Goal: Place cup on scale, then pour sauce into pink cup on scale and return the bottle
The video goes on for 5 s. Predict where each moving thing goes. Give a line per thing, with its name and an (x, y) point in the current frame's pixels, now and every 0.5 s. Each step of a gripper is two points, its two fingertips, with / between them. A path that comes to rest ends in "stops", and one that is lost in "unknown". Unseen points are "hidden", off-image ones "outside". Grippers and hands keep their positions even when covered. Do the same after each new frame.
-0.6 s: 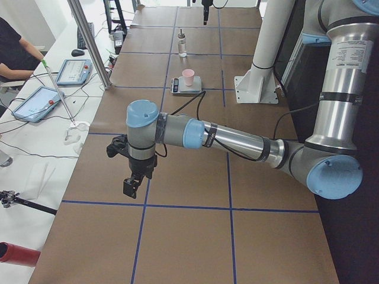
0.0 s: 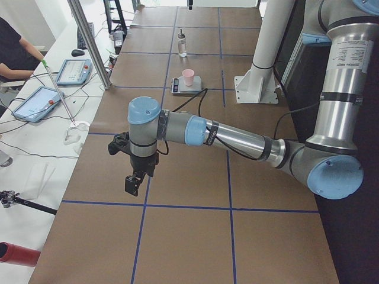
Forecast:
robot's left gripper: (135, 194)/(150, 177) (137, 195)/(151, 178) (146, 203)/(159, 184) (168, 221)/(177, 199) (174, 225)/(182, 202) (174, 227)/(181, 205) (172, 228)/(176, 205) (164, 224)/(168, 201) (157, 209)/(163, 187) (157, 206)/(163, 184) (162, 208)/(167, 186)
robot's right gripper: (192, 11)/(191, 4) (185, 2)/outside (184, 4)/(182, 0) (185, 7)/(184, 3) (188, 6)/(187, 2) stops

